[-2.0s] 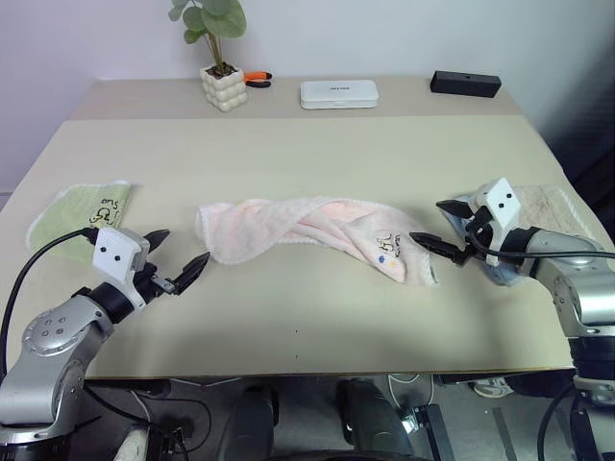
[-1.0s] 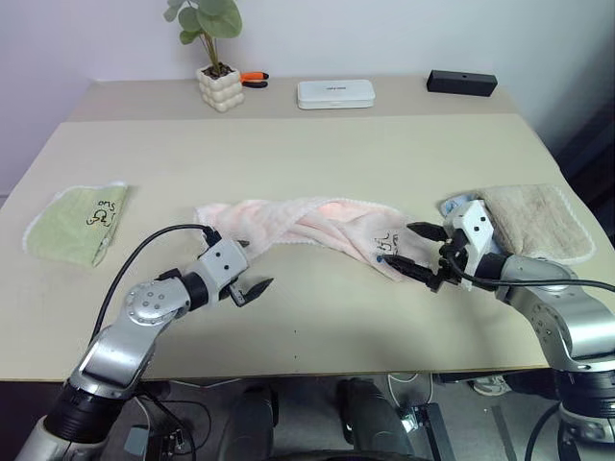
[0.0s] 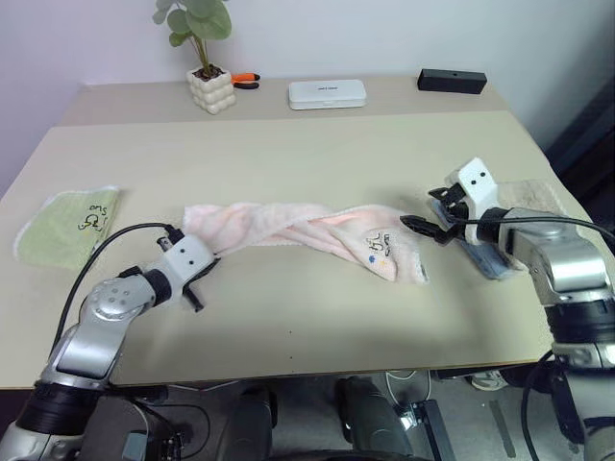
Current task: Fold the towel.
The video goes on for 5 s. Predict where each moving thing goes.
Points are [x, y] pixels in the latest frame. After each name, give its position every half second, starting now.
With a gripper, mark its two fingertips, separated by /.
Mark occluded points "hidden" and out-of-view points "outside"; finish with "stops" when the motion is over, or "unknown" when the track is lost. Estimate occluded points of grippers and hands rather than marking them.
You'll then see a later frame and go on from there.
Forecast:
pink towel: [307, 232] [307, 233] [293, 204] [277, 168] [279, 199] [287, 217] [294, 235] [272, 232] stops
left gripper: [217, 255]/[221, 258] [213, 258]/[217, 261] [186, 221]/[190, 225] [153, 175]/[156, 179] [153, 195]/[159, 200] [164, 199]/[175, 206] [175, 202]/[190, 213] [128, 198]/[160, 206] [159, 196]/[187, 208] [185, 188]/[212, 208] [264, 236]/[283, 264]
right gripper: [428, 193]/[400, 218] [398, 205]/[383, 218] [399, 181]/[392, 188] [404, 149]/[400, 154] [403, 188]/[398, 195] [405, 197]/[398, 209] [407, 207]/[397, 223] [442, 212]/[412, 243] [399, 276]/[371, 294] [372, 246]/[368, 250] [388, 229]/[385, 231]

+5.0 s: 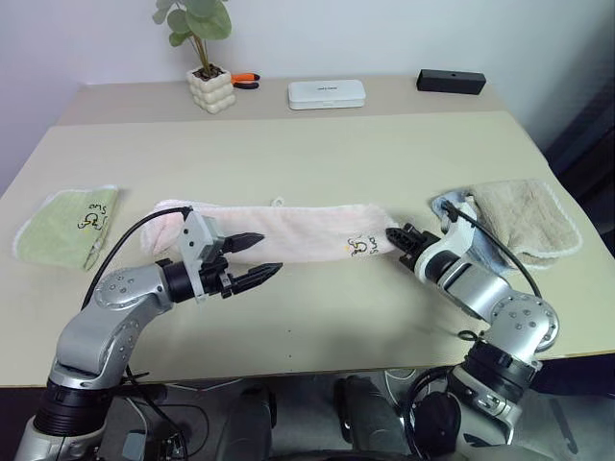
pink towel: [272, 232] [294, 234] [299, 235] [298, 235] [298, 235] [298, 235] [299, 235] [301, 235] [301, 234] [267, 225] [287, 221]
left gripper: [264, 236]/[283, 264] [268, 238]/[287, 265] [274, 240]/[293, 266] [273, 247]/[293, 271] [272, 253]/[294, 275] [252, 268]/[277, 279] [235, 257]/[255, 257] [226, 220]/[231, 223] [205, 222]/[209, 224] [173, 180]/[177, 182] [278, 162]/[284, 164]
right gripper: [388, 229]/[385, 231] [389, 215]/[386, 219] [356, 226]/[350, 232] [363, 211]/[352, 220] [354, 210]/[348, 217] [340, 211]/[328, 230] [340, 185]/[316, 226] [331, 193]/[309, 234] [332, 197]/[309, 238] [332, 199]/[309, 240] [340, 198]/[317, 238]

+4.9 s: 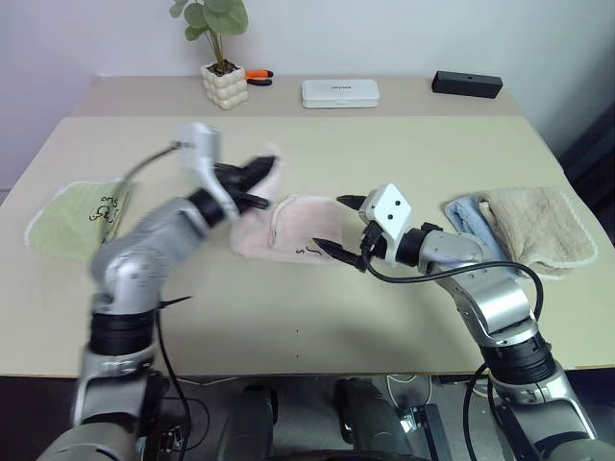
pink towel: [285, 220] [291, 224] [297, 226] [298, 226] [299, 228] [301, 228] [320, 231] [197, 140] [61, 201] [59, 214] [58, 216]
left gripper: [272, 157]/[276, 158] [302, 182]/[316, 184] [295, 185]/[313, 188] [276, 184]/[279, 186] [289, 224]/[292, 226] [263, 217]/[267, 219] [298, 226]/[302, 228] [176, 148]/[180, 148] [51, 213]/[71, 210] [62, 232]/[76, 236] [212, 205]/[252, 222]
right gripper: [335, 198]/[312, 239] [360, 198]/[335, 235] [370, 194]/[349, 219] [336, 184]/[331, 188] [324, 225]/[317, 232] [329, 220]/[313, 257] [335, 222]/[314, 264] [338, 219]/[316, 260] [337, 237]/[316, 274] [360, 234]/[337, 267] [411, 213]/[377, 235]

